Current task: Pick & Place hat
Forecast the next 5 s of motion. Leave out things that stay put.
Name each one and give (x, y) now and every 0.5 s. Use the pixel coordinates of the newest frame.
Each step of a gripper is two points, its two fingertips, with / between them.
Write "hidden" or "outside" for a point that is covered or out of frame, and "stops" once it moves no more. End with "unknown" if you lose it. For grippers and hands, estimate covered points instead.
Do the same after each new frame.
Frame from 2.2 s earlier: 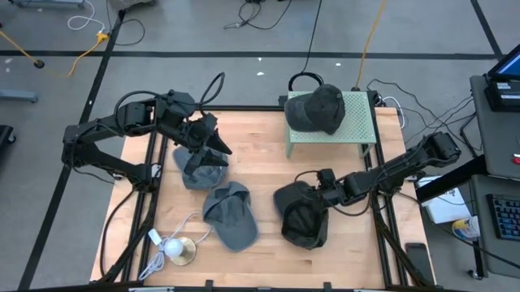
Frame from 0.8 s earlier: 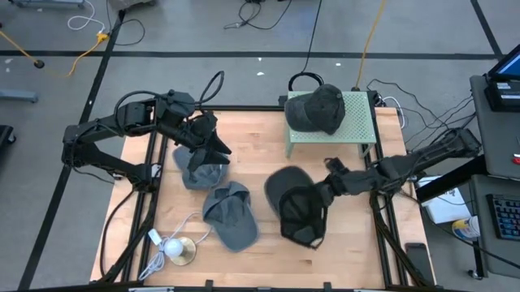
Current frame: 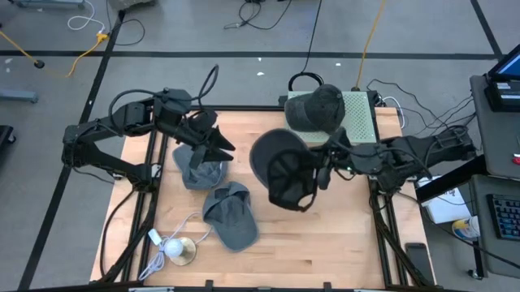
dark gray baseball cap: (284, 169) (266, 171) (264, 174) (263, 174) (263, 175) (263, 177) (260, 175) (247, 163) (239, 153) (240, 150) (242, 149)
robot's left gripper: (235, 149)/(233, 158) (240, 141)/(238, 150) (245, 146)/(245, 154) (245, 148)/(245, 152) (244, 150)/(244, 150) (244, 151)/(244, 151) (240, 149)/(240, 149) (218, 139)/(218, 139) (189, 139)/(189, 139) (188, 141)/(188, 141) (205, 142)/(205, 142)
robot's right gripper: (302, 152)/(303, 151) (285, 153)/(285, 152) (282, 155)/(282, 154) (282, 155)/(282, 154) (282, 157)/(282, 156) (281, 160)/(283, 155) (299, 160)/(303, 147) (319, 146)/(324, 146) (314, 133)/(319, 138) (292, 128)/(295, 139) (268, 121)/(262, 133)

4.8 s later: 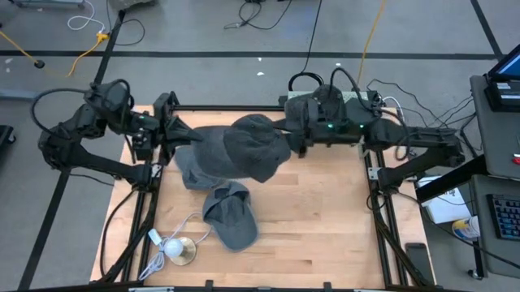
dark gray baseball cap: (241, 148) (245, 149) (239, 148) (239, 142) (241, 138) (241, 140) (244, 138) (273, 126) (302, 115) (314, 95) (319, 69)
robot's left gripper: (203, 141)/(203, 141) (201, 145)/(201, 145) (200, 140)/(200, 140) (202, 136)/(202, 136) (202, 132)/(202, 132) (203, 133)/(203, 133) (203, 132)/(203, 132) (204, 121)/(204, 128) (208, 119)/(208, 128) (216, 122)/(216, 131) (223, 122)/(223, 131)
robot's right gripper: (272, 124)/(270, 136) (285, 113)/(271, 123) (268, 134)/(265, 146) (275, 108)/(260, 120) (300, 107)/(278, 114) (279, 103)/(264, 117) (270, 114)/(268, 116) (291, 108)/(291, 108) (324, 90)/(324, 90) (324, 66)/(324, 66) (336, 51)/(336, 51)

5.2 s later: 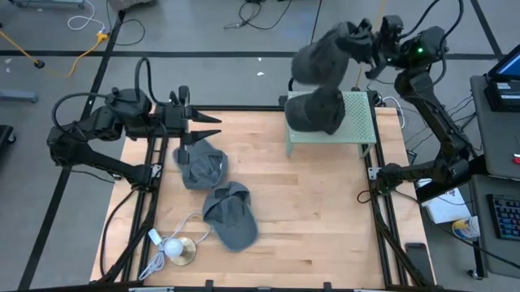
dark gray baseball cap: (322, 59) (339, 37) (330, 51) (320, 74) (310, 97) (311, 99) (312, 102) (313, 105) stops
robot's right gripper: (338, 39)/(338, 39) (343, 17)/(343, 17) (328, 35)/(328, 35) (306, 67)/(306, 67) (302, 83)/(302, 83) (313, 88)/(313, 88) (320, 87)/(320, 87) (319, 88)/(319, 88) (324, 105)/(324, 105) (324, 104)/(326, 102) (332, 92)/(342, 85)

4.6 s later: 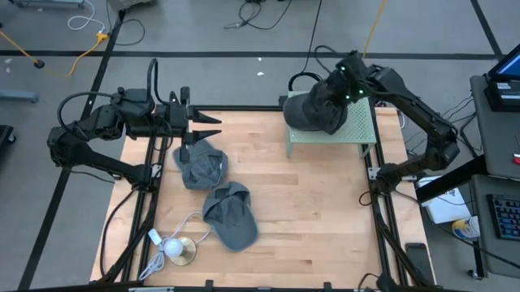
robot's left gripper: (222, 122)/(222, 130) (222, 122)/(222, 130) (222, 122)/(222, 130) (222, 122)/(222, 130) (222, 122)/(222, 130) (222, 122)/(222, 129) (240, 143)/(239, 150) (250, 156)/(246, 168) (253, 179)/(243, 190) (256, 201)/(246, 210) (255, 210)/(245, 217)
robot's right gripper: (324, 104)/(329, 100) (330, 88)/(340, 82) (338, 93)/(346, 90) (347, 84)/(354, 81) (334, 97)/(339, 92) (318, 106)/(319, 99) (313, 111)/(313, 100) (327, 108)/(324, 94) (331, 108)/(327, 96) (335, 105)/(330, 93) (335, 105)/(330, 93)

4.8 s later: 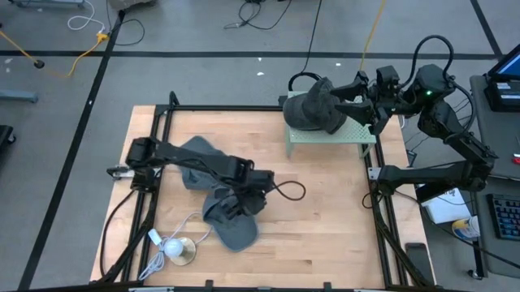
blue-gray baseball cap: (230, 215) (233, 205) (237, 196) (240, 187) (248, 145) (253, 114) (252, 111) (260, 110) (273, 109) (289, 111) (301, 108)
robot's left gripper: (256, 208)/(246, 216) (245, 214)/(238, 219) (242, 213)/(242, 214) (248, 175)/(248, 175) (246, 133)/(246, 133) (251, 112)/(251, 112) (240, 115)/(240, 115) (247, 115)/(247, 115) (253, 121)/(255, 123) (254, 122)/(261, 133) (246, 109)/(259, 129)
robot's right gripper: (335, 105)/(330, 93) (335, 107)/(330, 95) (335, 107)/(330, 95) (336, 97)/(329, 95) (324, 90)/(321, 95) (309, 110)/(309, 117) (306, 113)/(301, 125) (295, 109)/(287, 128) (307, 119)/(306, 120) (318, 121)/(318, 121) (331, 114)/(331, 115)

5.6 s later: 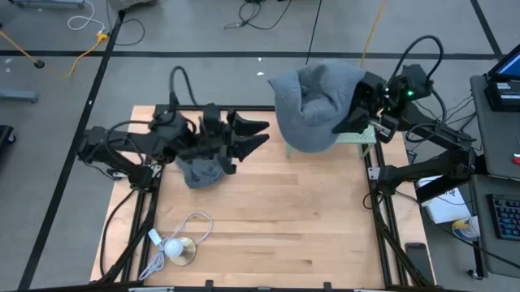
blue-gray baseball cap: (316, 104) (305, 109) (294, 113) (285, 131) (279, 139) (267, 115) (258, 102) (256, 99) (255, 98) (266, 107) (275, 114)
robot's left gripper: (269, 124)/(269, 135) (271, 116)/(270, 127) (272, 126)/(270, 132) (269, 150)/(269, 151) (268, 168)/(268, 168) (266, 138)/(266, 138) (260, 122)/(260, 122) (254, 112)/(254, 112) (250, 115)/(250, 115) stops
robot's right gripper: (334, 129)/(334, 129) (319, 132)/(319, 132) (310, 136)/(309, 135) (329, 148)/(319, 145) (345, 138)/(335, 134) (321, 107)/(318, 108) (307, 97)/(305, 100) (277, 95)/(272, 101) (270, 75)/(265, 81) (296, 79)/(289, 84) (313, 113)/(316, 117)

